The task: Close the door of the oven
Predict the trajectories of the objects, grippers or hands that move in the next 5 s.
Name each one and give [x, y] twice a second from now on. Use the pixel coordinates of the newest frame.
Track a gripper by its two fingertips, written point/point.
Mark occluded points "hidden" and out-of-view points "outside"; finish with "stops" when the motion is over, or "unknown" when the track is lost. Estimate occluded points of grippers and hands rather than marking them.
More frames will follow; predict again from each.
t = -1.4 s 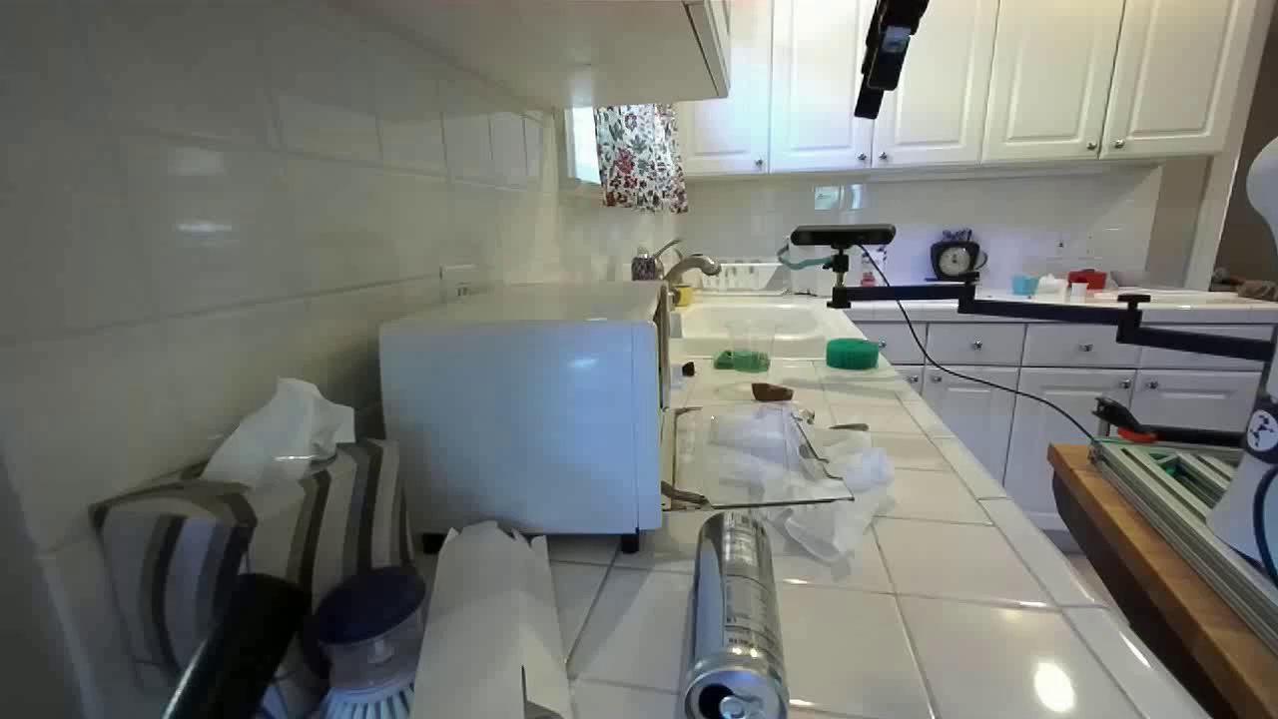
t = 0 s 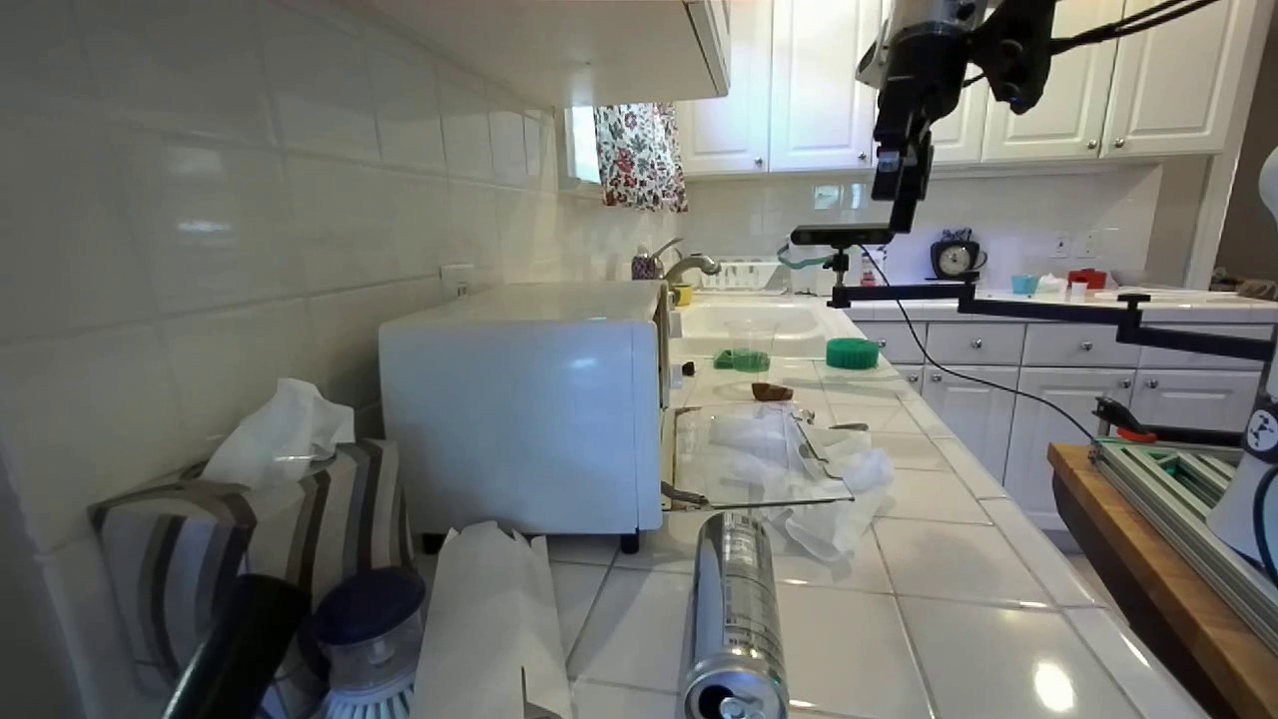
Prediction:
gripper: [896, 231]/[884, 201] [874, 279]/[850, 252] [858, 323]/[826, 297] [852, 343]/[817, 320] [856, 362]/[814, 333] [859, 401]/[813, 368] [855, 422]/[811, 385] [848, 430]/[808, 391] [839, 431]/[803, 392] [829, 436]/[793, 397] [819, 441]/[783, 400]

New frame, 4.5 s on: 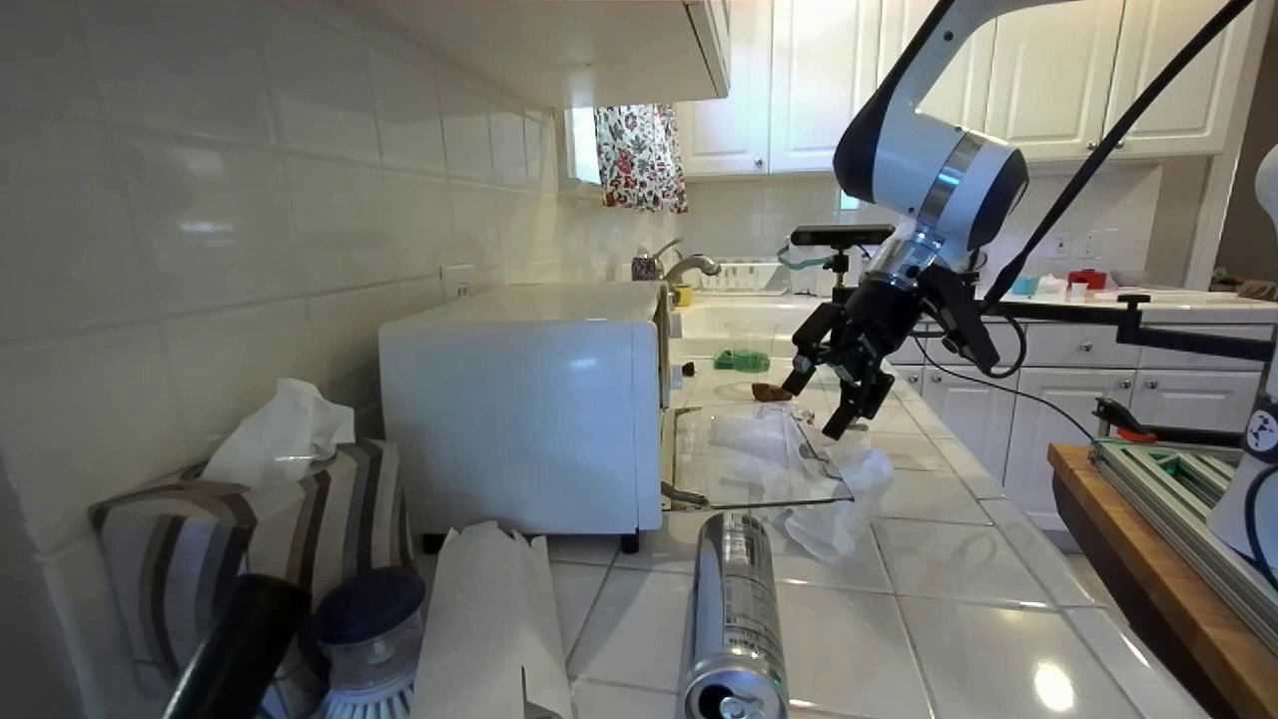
glass toaster oven door: [749, 453] [749, 453] [749, 450] [744, 431] [733, 411] [720, 399] [696, 389] [661, 387] stops
gripper: [829, 437]/[792, 397] [818, 441]/[783, 401] [815, 441]/[782, 401] [800, 414]/[772, 370] [783, 377]/[759, 327] [772, 352]/[751, 299] [754, 319]/[737, 260] [745, 307]/[730, 248] [782, 345]/[765, 302] [819, 341]/[799, 320] [894, 250]/[885, 243]

